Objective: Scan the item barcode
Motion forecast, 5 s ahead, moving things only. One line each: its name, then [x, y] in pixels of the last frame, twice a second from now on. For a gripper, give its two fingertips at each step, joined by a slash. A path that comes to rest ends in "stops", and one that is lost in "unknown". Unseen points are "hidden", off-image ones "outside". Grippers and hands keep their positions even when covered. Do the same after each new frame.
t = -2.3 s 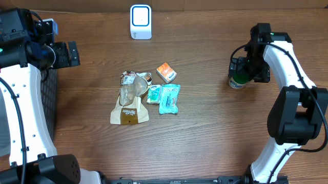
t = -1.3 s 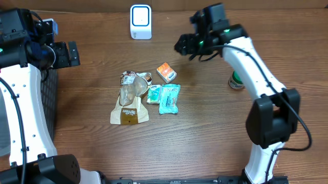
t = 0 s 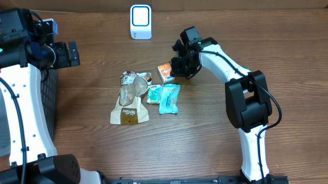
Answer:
small orange tissue pack: [166, 73] [169, 72] [191, 75] [204, 77] [204, 77] [203, 77] [196, 81] [191, 84] [188, 81] [183, 76] [183, 76]
robot's right gripper: [173, 75]/[173, 75] [175, 73]/[175, 73] [198, 64]/[198, 64] [203, 62]/[204, 61] [206, 73]/[206, 73] [215, 73]/[215, 73] [186, 75]/[188, 75] [193, 80]/[200, 81] [198, 87]/[204, 88] [189, 70]/[195, 70] [191, 69]/[198, 70]

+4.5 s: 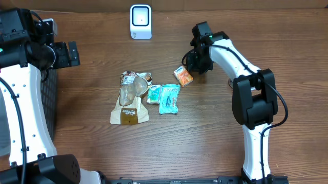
small orange tissue pack: [183, 76] [183, 76] [182, 76] [180, 71] [176, 59] [172, 51] [175, 36] [183, 17] hidden hidden hidden
robot's right gripper: [189, 70]/[195, 70] [191, 69]/[198, 70] [185, 80]/[191, 81] [187, 82]/[187, 82] [179, 62]/[179, 62] [176, 56]/[176, 56] [178, 62]/[178, 62] [189, 21]/[189, 21] outside [149, 13]/[149, 13] [148, 14]/[148, 14]

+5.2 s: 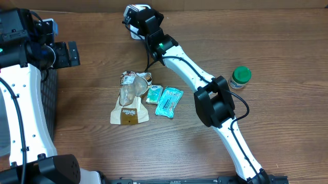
small orange tissue pack: hidden hidden [186, 17] [205, 52] [214, 69] [217, 73] [219, 77] [220, 78] [220, 78] [220, 78] hidden
teal wet wipes packet: [169, 102] [169, 102] [169, 102] [169, 102] [169, 102] [169, 102] [169, 102] [169, 102] [169, 102] [172, 99] [180, 91]
robot's right gripper: [148, 13]/[149, 13] [151, 17]/[151, 17] [199, 32]/[199, 32] [215, 65]/[215, 65] [222, 77]/[222, 77] [218, 76]/[230, 78] [215, 68]/[224, 69] [186, 77]/[194, 79] [162, 103]/[165, 103] [167, 110]/[174, 111] [191, 89]/[198, 91]

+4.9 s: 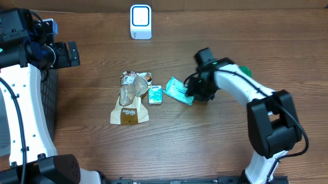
teal wet wipes packet: [179, 91] [181, 90] [182, 89] [181, 90] [189, 77] [196, 80] [203, 84] [203, 90] [200, 95] stops
robot's right gripper: [188, 94]/[196, 96] [190, 84]/[200, 88] [189, 87]/[194, 89] [191, 88]/[191, 88] [199, 73]/[199, 73] [215, 69]/[215, 69] [213, 75]/[213, 75] [190, 96]/[200, 88] [175, 90]/[189, 85] [201, 80]/[210, 80] [213, 101]/[219, 101]

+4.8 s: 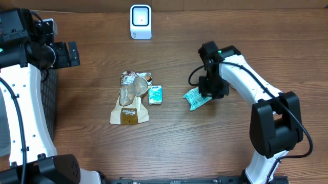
teal wet wipes packet: [200, 96] [199, 96] [198, 95] [192, 94] [192, 94] [192, 94] [194, 88] [196, 79] [197, 72] [193, 73] [181, 76]
robot's right gripper: [205, 97]/[212, 97] [215, 102]/[220, 103] [212, 97]/[217, 98] [195, 79]/[200, 80] [179, 87]/[181, 87] [171, 109]/[175, 109] [190, 102]/[195, 102] [198, 86]/[203, 85] [203, 74]/[210, 78] [201, 76]/[204, 78] [188, 81]/[194, 81]

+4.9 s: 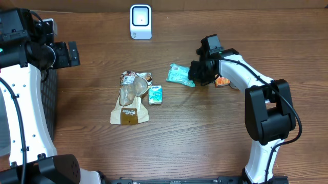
teal wet wipes packet: [181, 75] [180, 78] [180, 78] [178, 70] [179, 66] [186, 61] hidden hidden hidden hidden [140, 7]
robot's right gripper: [190, 78]/[191, 79] [191, 77]/[198, 79] [188, 83]/[190, 84] [187, 81]/[187, 81] [190, 71]/[190, 71] [194, 79]/[194, 79] [195, 19]/[195, 19] outside outside [152, 1]/[152, 1] outside

